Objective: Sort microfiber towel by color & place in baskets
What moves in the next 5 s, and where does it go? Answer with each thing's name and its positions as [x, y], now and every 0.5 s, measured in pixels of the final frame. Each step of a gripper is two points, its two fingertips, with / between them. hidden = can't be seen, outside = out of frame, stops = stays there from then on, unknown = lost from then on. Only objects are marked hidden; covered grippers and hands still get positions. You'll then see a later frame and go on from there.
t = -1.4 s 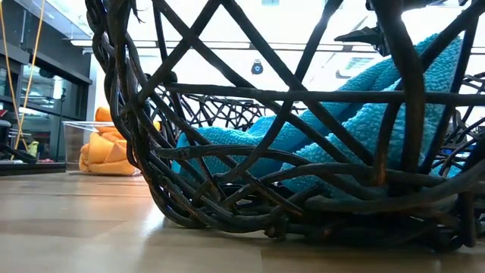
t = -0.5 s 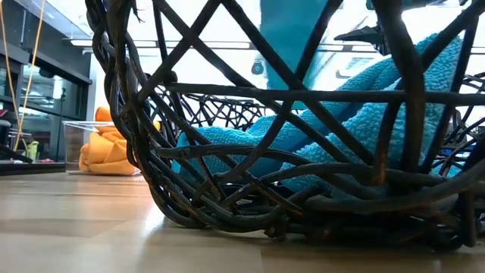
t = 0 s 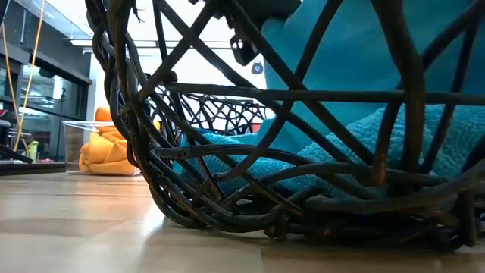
teal microfiber towel: [375, 74] [375, 80] [375, 86] [375, 91] [375, 91] [375, 91] [375, 91] [376, 92] [378, 97] stops
teal microfiber towel: hidden hidden hidden hidden hidden hidden hidden [357, 42] [287, 71] [272, 81] [271, 82]
right gripper: [337, 39]/[340, 38] outside outside outside outside outside outside outside [323, 27]/[318, 22] [351, 16]/[346, 13] outside

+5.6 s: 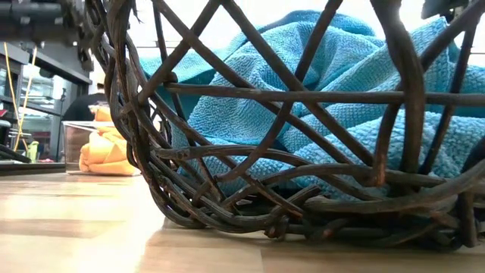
left gripper: [127, 32]/[121, 30] [133, 46]/[126, 45] [138, 59]/[130, 59] stops
right gripper: [405, 42]/[411, 42] [400, 48]/[405, 48] [394, 55]/[400, 55] [405, 59]/[411, 59] stops

